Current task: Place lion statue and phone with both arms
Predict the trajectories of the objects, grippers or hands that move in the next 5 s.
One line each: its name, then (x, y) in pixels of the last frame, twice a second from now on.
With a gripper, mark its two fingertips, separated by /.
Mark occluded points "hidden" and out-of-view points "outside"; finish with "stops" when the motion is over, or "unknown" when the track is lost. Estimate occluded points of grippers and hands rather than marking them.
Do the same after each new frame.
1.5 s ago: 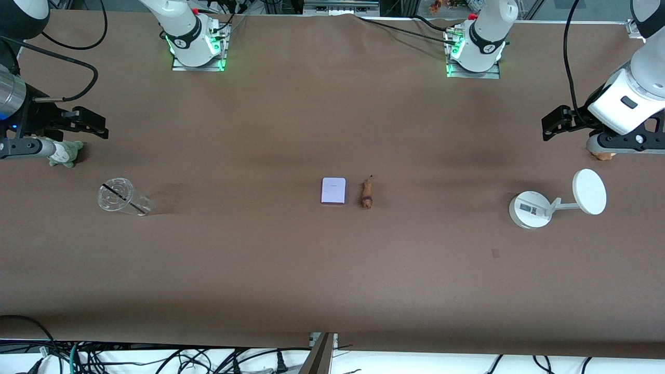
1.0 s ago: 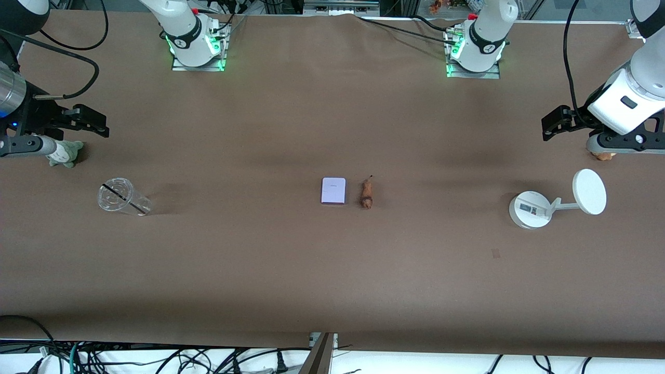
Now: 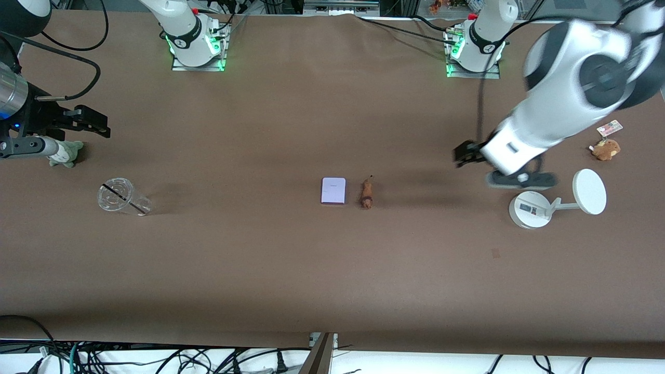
brown lion statue: (367, 193) hidden hidden hidden hidden hidden hidden hidden (487, 208) stops
robot's left gripper: (459, 164)/(494, 165) (377, 184)/(407, 190) (354, 187)/(382, 192) (353, 189)/(379, 195) (357, 194)/(373, 198) (375, 202)/(385, 203) (435, 204)/(447, 205) (475, 207)/(487, 209) (483, 208)/(494, 210) (485, 206)/(496, 208) (486, 205)/(500, 208)
robot's right gripper: (66, 137)/(108, 134) (70, 139)/(110, 137) (70, 140)/(111, 137) (70, 140)/(111, 137) (70, 139)/(111, 136) (70, 139)/(111, 136) (71, 139)/(111, 136) (96, 140)/(136, 137) (189, 162)/(225, 163) (265, 183)/(296, 186) (291, 197)/(321, 201)

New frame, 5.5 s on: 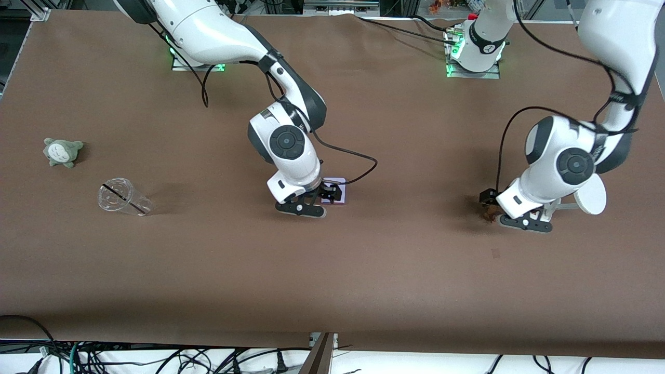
lavender folded phone: (334, 190) (334, 190) (334, 190) (334, 190) (334, 190) (333, 191) (314, 204) (276, 205) (218, 199) (182, 201) (184, 207)
robot's left gripper: (485, 203)/(515, 209) (517, 188)/(556, 193) (553, 164)/(596, 167) (555, 153)/(597, 152) (550, 146)/(591, 145) stops
robot's right gripper: (303, 196)/(331, 201) (315, 196)/(343, 198) (321, 193)/(347, 195) (320, 195)/(347, 196) (322, 195)/(349, 196) (324, 197)/(347, 197) (301, 211)/(325, 213) (260, 210)/(287, 210) (200, 204)/(228, 204) (169, 207)/(195, 207) (171, 214)/(196, 214)

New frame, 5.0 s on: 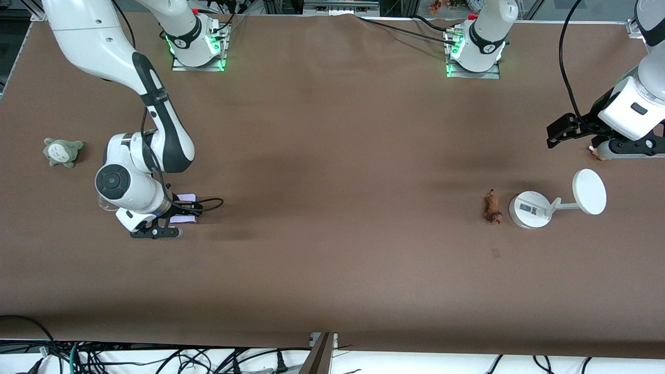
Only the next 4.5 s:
robot's right gripper: (171, 214)/(196, 214) (171, 215)/(195, 215) (172, 217)/(195, 217) (168, 217)/(192, 217) (163, 218)/(191, 218) (136, 194)/(168, 193) (95, 156)/(134, 154) (75, 131)/(116, 130) stops

